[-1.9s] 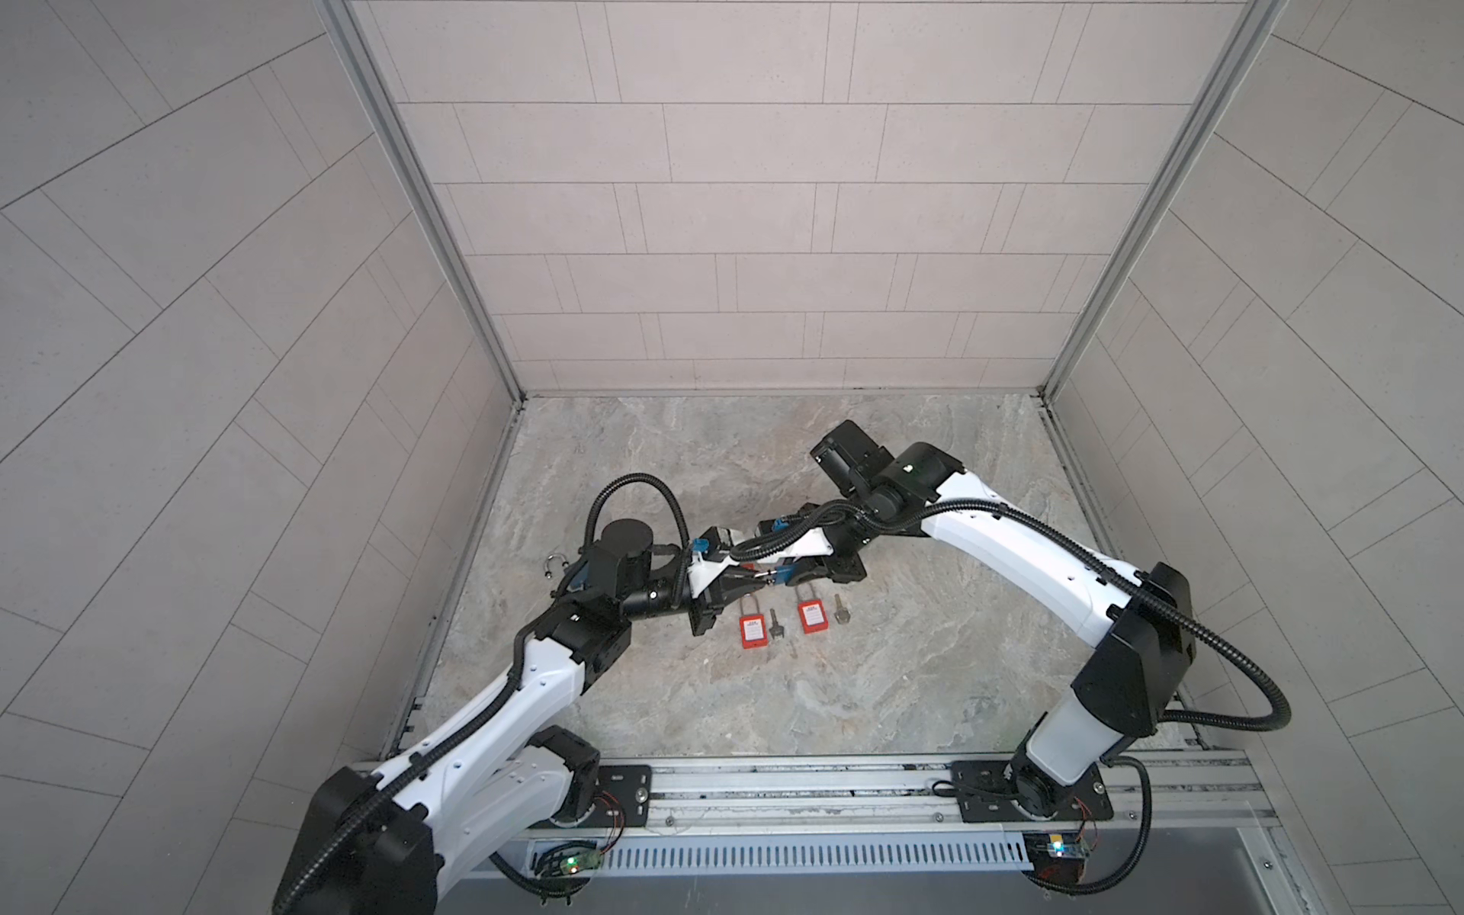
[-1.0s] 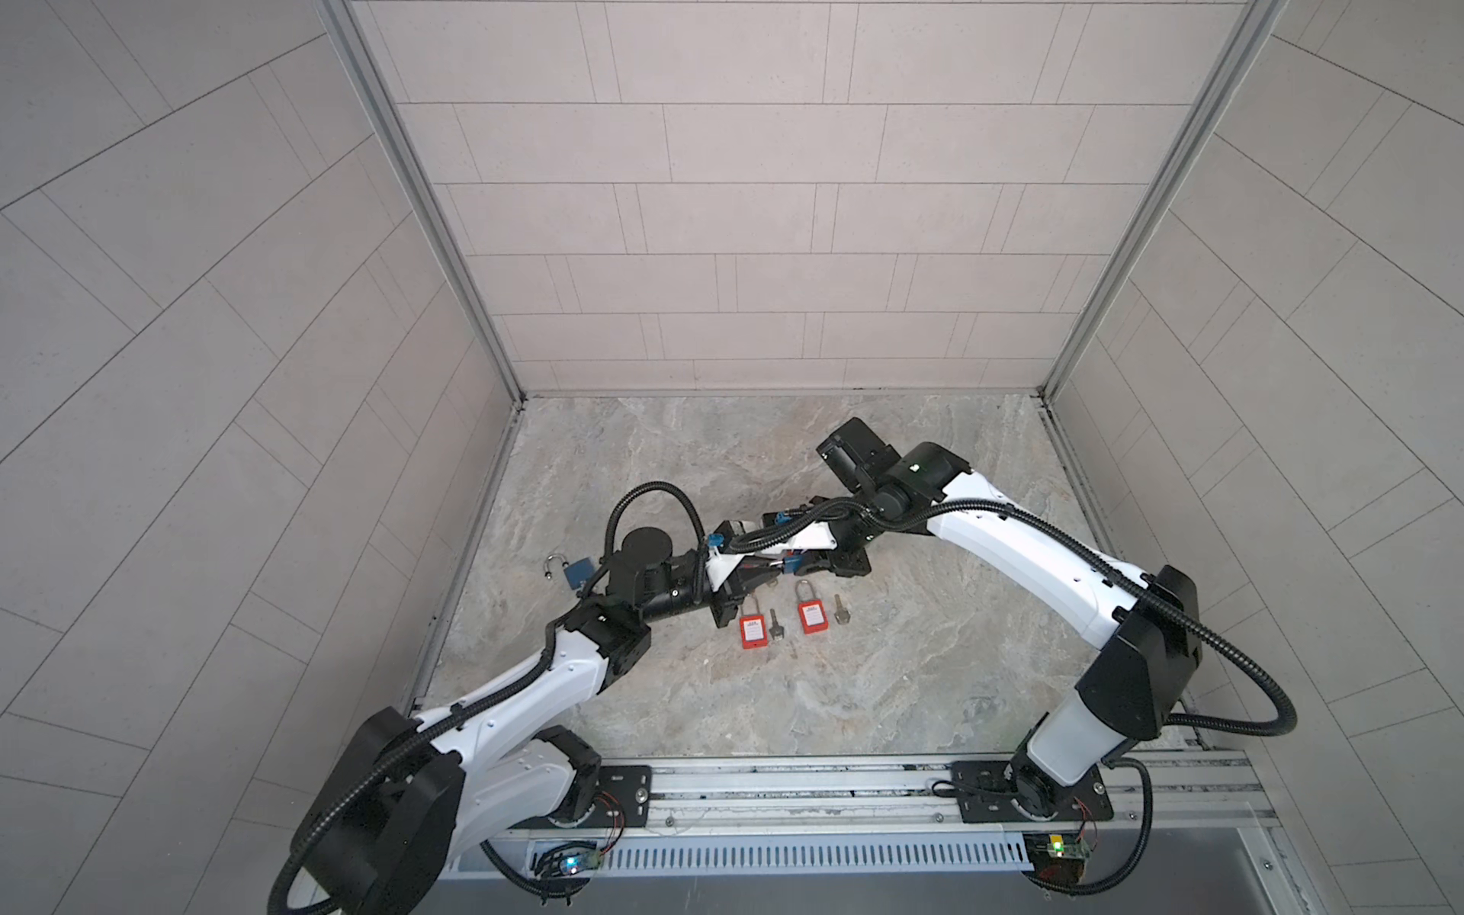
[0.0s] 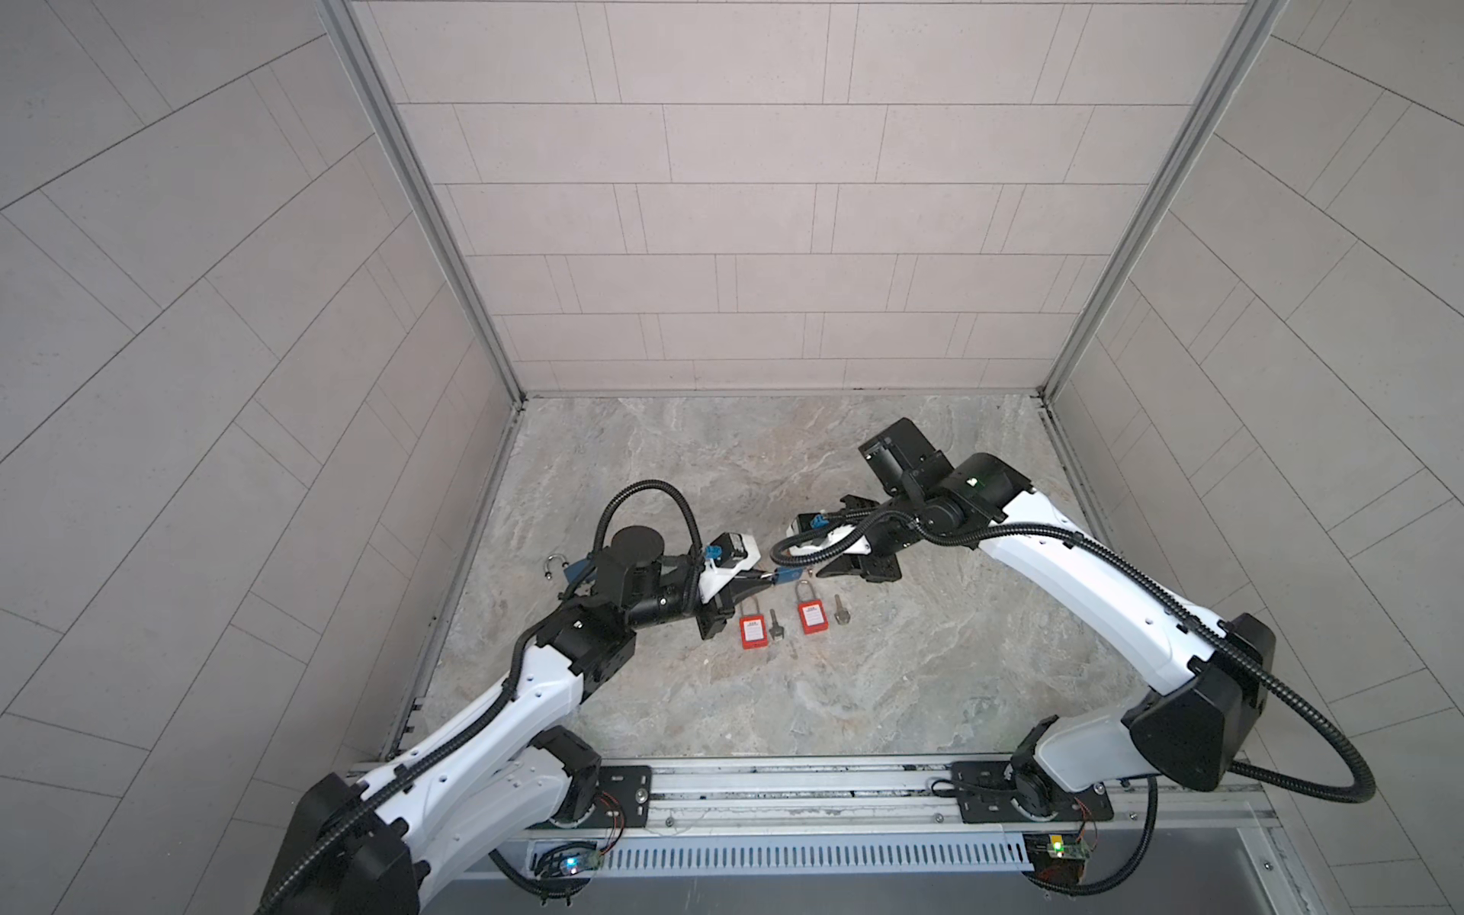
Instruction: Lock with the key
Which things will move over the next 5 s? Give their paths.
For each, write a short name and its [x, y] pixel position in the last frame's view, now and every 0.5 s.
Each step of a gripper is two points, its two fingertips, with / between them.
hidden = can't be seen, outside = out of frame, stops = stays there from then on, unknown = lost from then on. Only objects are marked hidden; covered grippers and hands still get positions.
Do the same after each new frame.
blue padlock: [782, 574] [782, 579] [781, 580] [761, 574] [718, 579] [698, 588] stops
left gripper: [771, 574]/[773, 581] [771, 579]/[773, 586] [769, 579]/[771, 586] [750, 572]/[752, 579] [705, 572]/[707, 581] [695, 579]/[689, 583] [691, 583]/[682, 586] [694, 580]/[685, 580] [700, 569]/[688, 570] [701, 541]/[685, 545] [645, 518]/[631, 527]
right gripper: [812, 567]/[814, 574] [809, 570]/[812, 577] [808, 571]/[810, 578] [825, 572]/[827, 579] [828, 556]/[828, 563] [839, 547]/[839, 554] [837, 551]/[837, 558] [830, 544]/[830, 551] [824, 544]/[825, 550] [817, 545]/[820, 552] [781, 552]/[786, 558]

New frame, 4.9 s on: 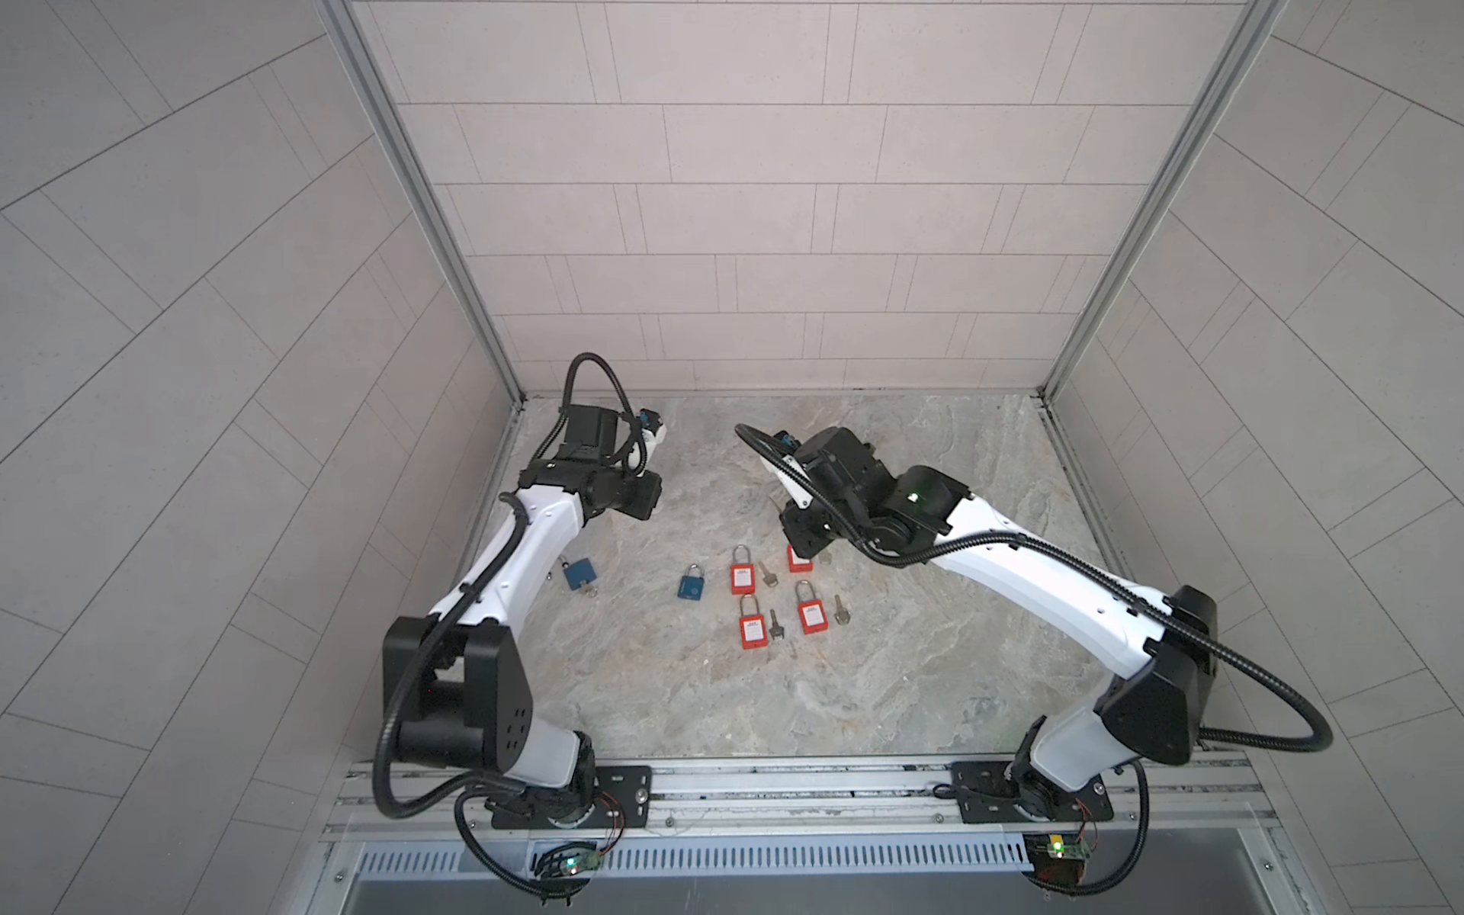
left gripper: [652, 510]/[638, 519] [618, 551]/[602, 560] [615, 563]/[595, 574] [618, 567]/[595, 579] [614, 558]/[588, 571] [606, 544]/[577, 555] [604, 551]/[573, 562] [604, 568]/[570, 586] stops
right gripper: [794, 549]/[798, 556] [730, 563]/[737, 567] [707, 576]/[714, 581] [705, 586]/[711, 588] [709, 586]/[718, 589] [731, 577]/[742, 585] [743, 576]/[754, 585] [750, 578]/[762, 587] stops

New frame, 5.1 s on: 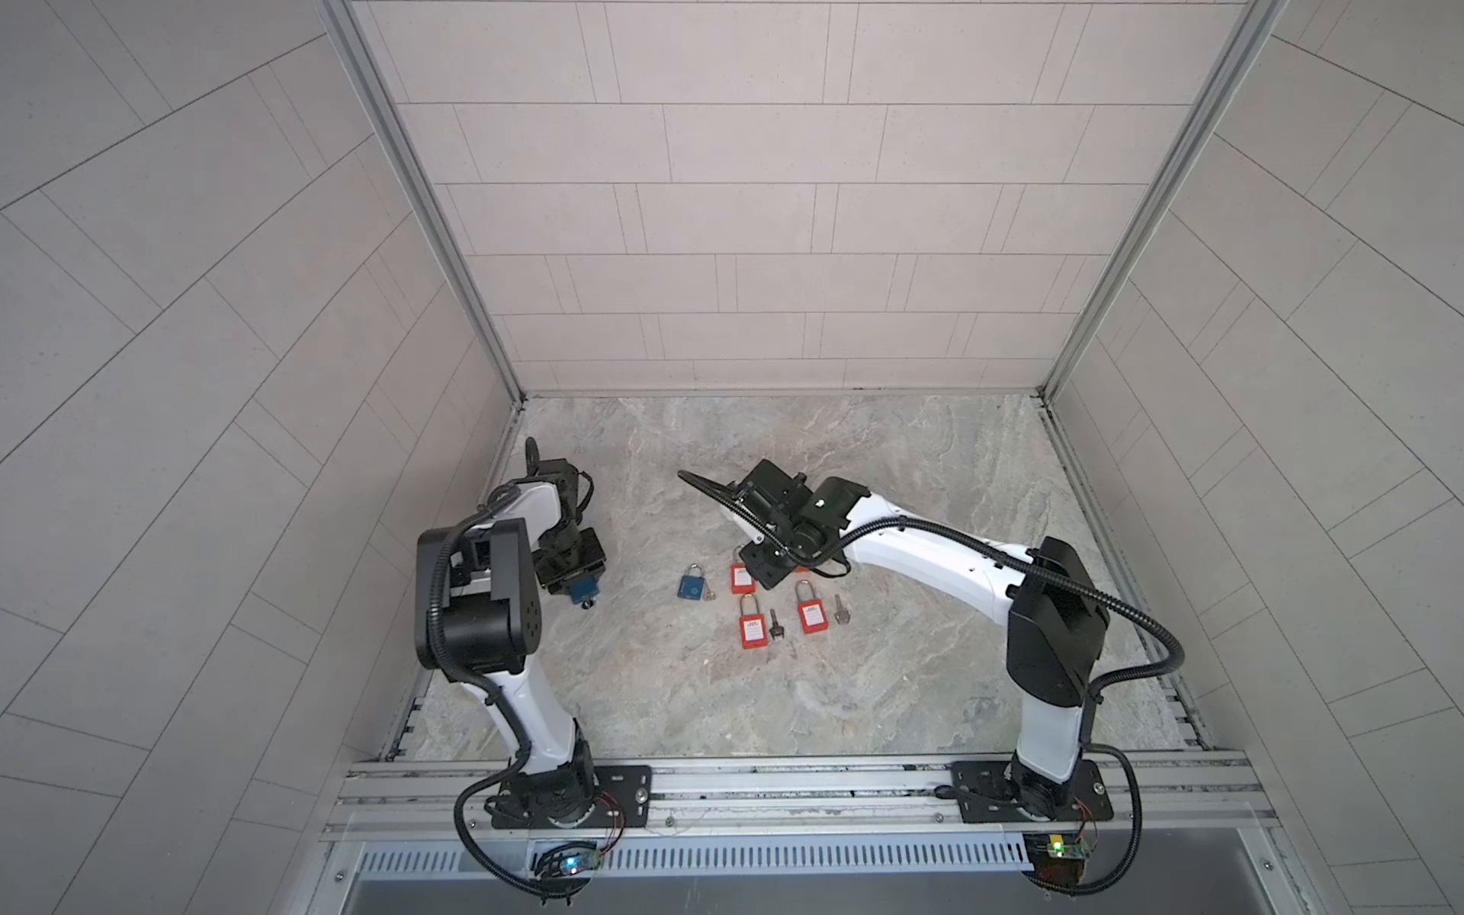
blue padlock: [579, 586] [615, 608] [628, 600] [634, 597] [634, 597] [634, 597] [633, 598] [639, 594] [695, 534] [738, 526] [760, 551]
small grey key: [588, 604] [631, 622] [649, 611] [656, 606] hidden hidden hidden hidden hidden hidden hidden
left gripper: [597, 574]/[565, 590] [629, 592]/[599, 627] [590, 550]/[568, 576] [556, 554]/[539, 575] [552, 573]/[531, 608] [556, 579]/[533, 616] [556, 581]/[530, 618] [559, 580]/[535, 616] [597, 557]/[584, 586] [650, 544]/[649, 566] [700, 545]/[714, 564]
right gripper: [755, 581]/[766, 590] [757, 586]/[771, 595] [708, 591]/[727, 598] [658, 592]/[680, 606] [629, 594]/[654, 613] [620, 599]/[646, 622] [625, 598]/[650, 621] [632, 595]/[656, 615] [689, 529]/[703, 548] [738, 517]/[746, 538] [764, 539]/[770, 562]

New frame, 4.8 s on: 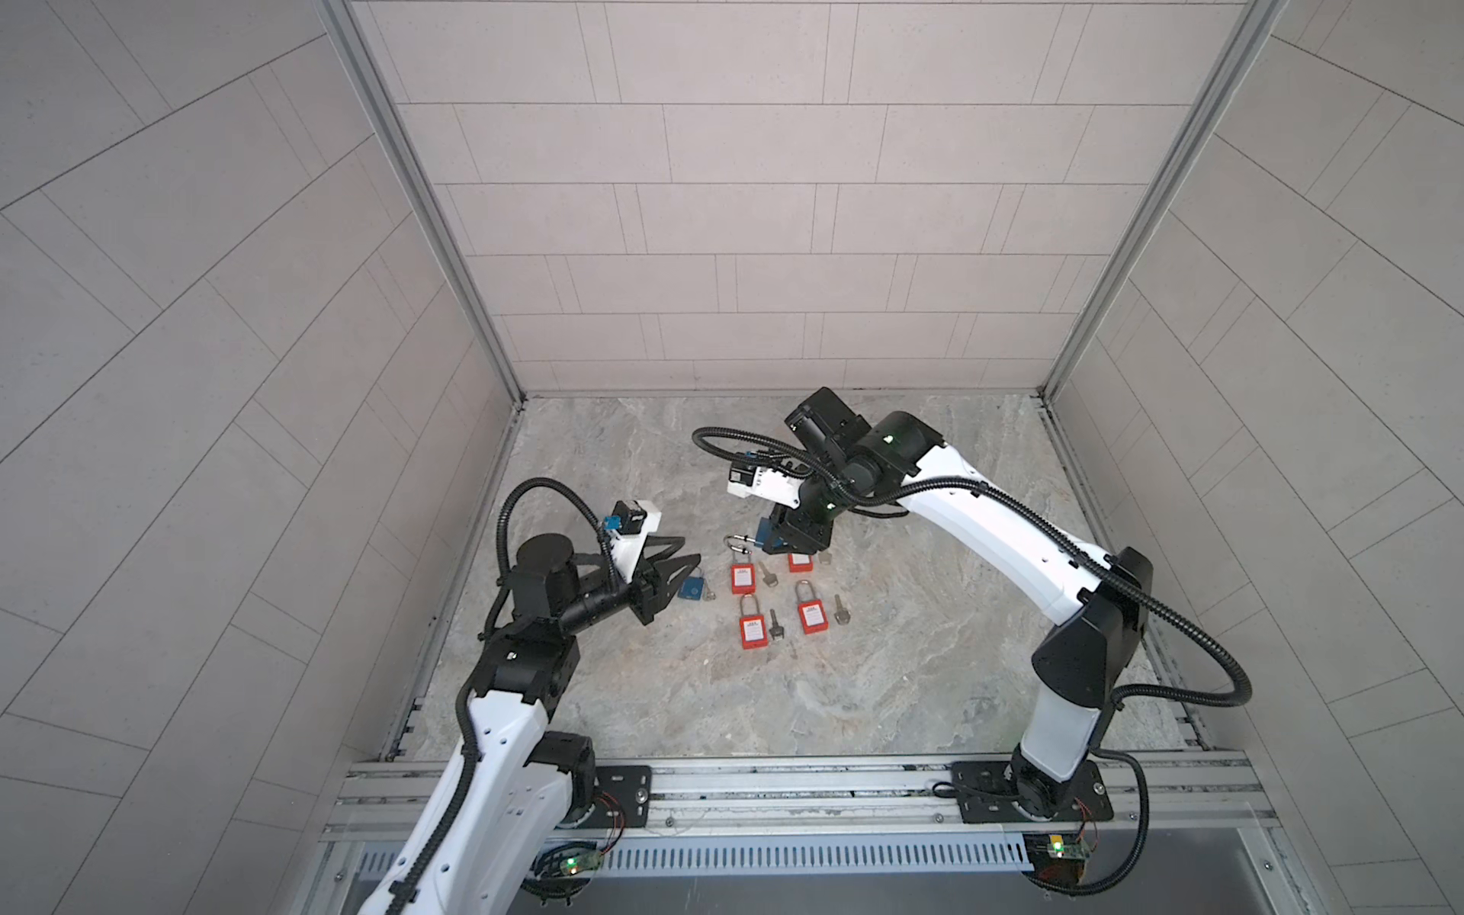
blue padlock: [760, 540] [762, 567] [763, 571] [766, 574] [777, 583] [789, 595] [794, 600] [797, 602] [803, 599] [810, 599] [818, 599]
left gripper: [684, 542]/[700, 558] [723, 549]/[734, 572] [733, 564]/[739, 580] [744, 573]/[747, 585] [757, 580]/[760, 591] [771, 589]/[772, 599] [778, 595]/[778, 604] [783, 597]/[783, 606] [789, 596]/[789, 605] [797, 596]/[797, 605] [807, 594]/[807, 603]
right gripper: [764, 528]/[771, 551] [764, 556]/[769, 579] [766, 559]/[769, 582] [776, 564]/[778, 583] [794, 575]/[795, 592] [804, 588]/[805, 605] [804, 593]/[807, 610] [807, 595]/[809, 613] [812, 592]/[814, 611] [818, 592]/[821, 610] [825, 592]/[827, 610]

